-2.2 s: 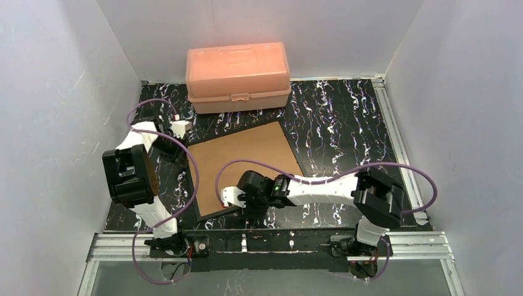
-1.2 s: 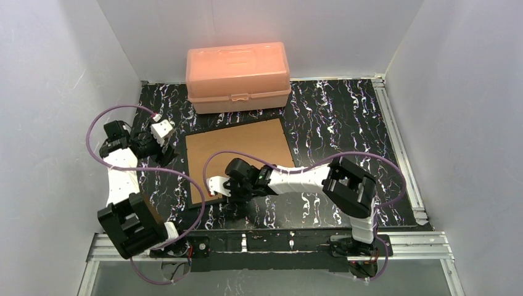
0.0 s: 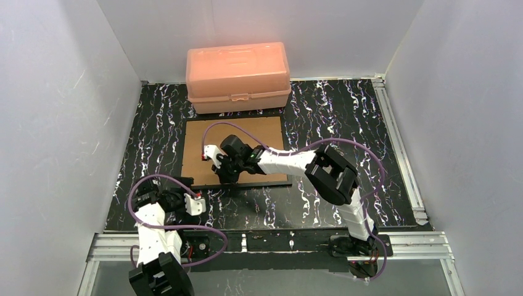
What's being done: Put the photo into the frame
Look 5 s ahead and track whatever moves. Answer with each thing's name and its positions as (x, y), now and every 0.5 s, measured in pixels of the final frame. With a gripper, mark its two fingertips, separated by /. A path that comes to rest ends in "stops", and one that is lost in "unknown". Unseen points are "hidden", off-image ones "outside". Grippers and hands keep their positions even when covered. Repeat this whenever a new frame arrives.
left gripper: (194, 180)/(188, 190) (194, 175)/(189, 185) (195, 173)/(190, 184) (195, 173)/(190, 184) (193, 173)/(190, 184) (192, 173)/(190, 184) (193, 172)/(192, 184) (194, 171)/(193, 183) stops

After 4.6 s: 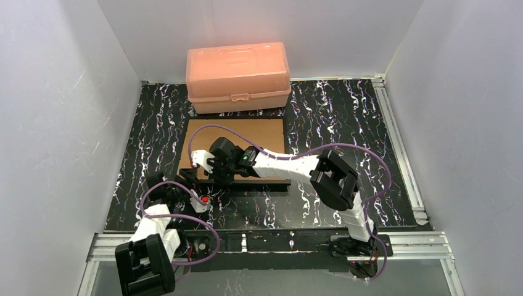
black picture frame with cat photo: (235, 150) (234, 149) (233, 145) (234, 143) (234, 141) (232, 147) (238, 142) (243, 144) (247, 150) (253, 158) (258, 164)
left gripper: (196, 169)/(192, 182) (195, 168)/(192, 180) (193, 162)/(189, 173) (192, 159)/(187, 169) (190, 155)/(186, 165) (175, 129)/(178, 145) (173, 123)/(164, 141) (174, 121)/(158, 139) (177, 120)/(158, 138) (178, 123)/(160, 140) (185, 133)/(168, 145)
right gripper: (218, 179)/(221, 188) (221, 176)/(226, 186) (243, 168)/(245, 178) (244, 162)/(245, 173) (242, 159)/(244, 169) (232, 147)/(234, 158) (240, 134)/(239, 144) (249, 131)/(251, 136) (259, 137)/(266, 134) (273, 146)/(282, 141) (286, 153)/(296, 150)

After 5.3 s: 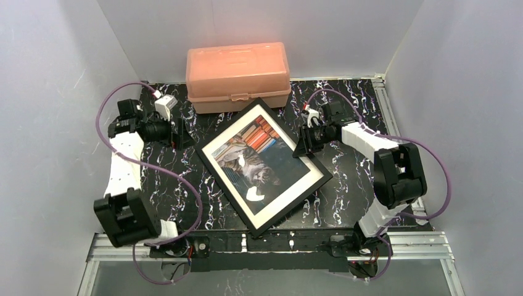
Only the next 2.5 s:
left gripper: (194, 142)/(177, 150) (193, 148)/(178, 153) (196, 151)/(182, 155) (201, 158)/(185, 161) stops
right gripper: (294, 156)/(304, 154) (300, 154)/(317, 152) (328, 151)/(343, 153) (342, 162)/(356, 166) (338, 161)/(353, 165) (335, 161)/(351, 165)

